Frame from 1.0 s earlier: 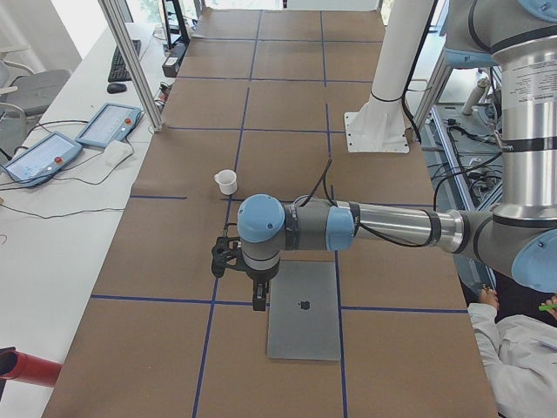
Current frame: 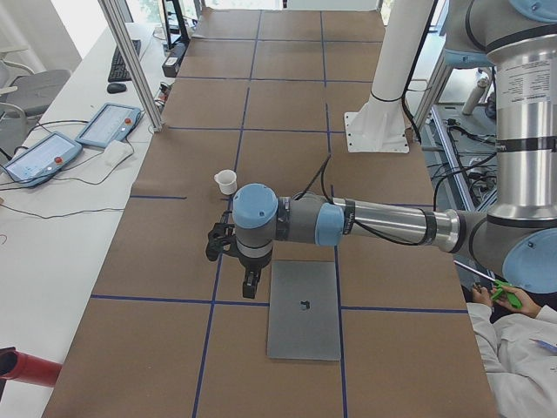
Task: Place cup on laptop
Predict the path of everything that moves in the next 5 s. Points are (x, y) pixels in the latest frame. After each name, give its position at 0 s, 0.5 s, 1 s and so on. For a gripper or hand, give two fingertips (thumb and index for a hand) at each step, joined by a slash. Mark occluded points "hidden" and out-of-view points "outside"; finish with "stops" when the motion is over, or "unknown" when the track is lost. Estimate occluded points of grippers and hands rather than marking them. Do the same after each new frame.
white cup with handle: (226, 181) hidden hidden hidden (226, 181) (226, 181) (231, 179) (250, 210) (275, 258) (296, 298) (298, 300)
black robot gripper: (248, 298)/(252, 290) (232, 251)/(237, 247) (216, 207)/(222, 206) (209, 191)/(215, 193) (203, 178)/(209, 182) (206, 179)/(214, 184) (214, 178)/(219, 182) (233, 212)/(236, 214) (256, 265)/(259, 263) (276, 308)/(277, 304) (279, 312)/(280, 306)

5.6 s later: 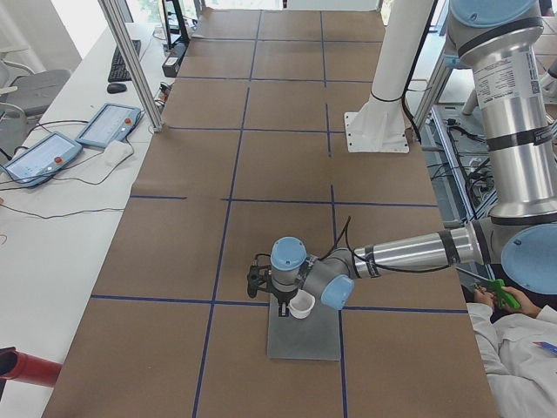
black robot gripper: (283, 316)/(284, 310) (283, 314)/(284, 307) (283, 311)/(284, 304) (283, 308)/(285, 301) (269, 311)/(272, 303) (256, 313)/(259, 305) (254, 310)/(258, 302) (253, 306)/(256, 298) (254, 304)/(257, 297) stops
human hand on the left: (486, 290)/(478, 286) (486, 290)/(478, 286) (486, 290)/(478, 286) (486, 290)/(479, 286) (486, 288)/(480, 286) (487, 284)/(482, 284) (493, 238)/(493, 236) (499, 192)/(504, 188) (495, 219)/(497, 215) (490, 258)/(487, 254) (486, 293)/(478, 290)

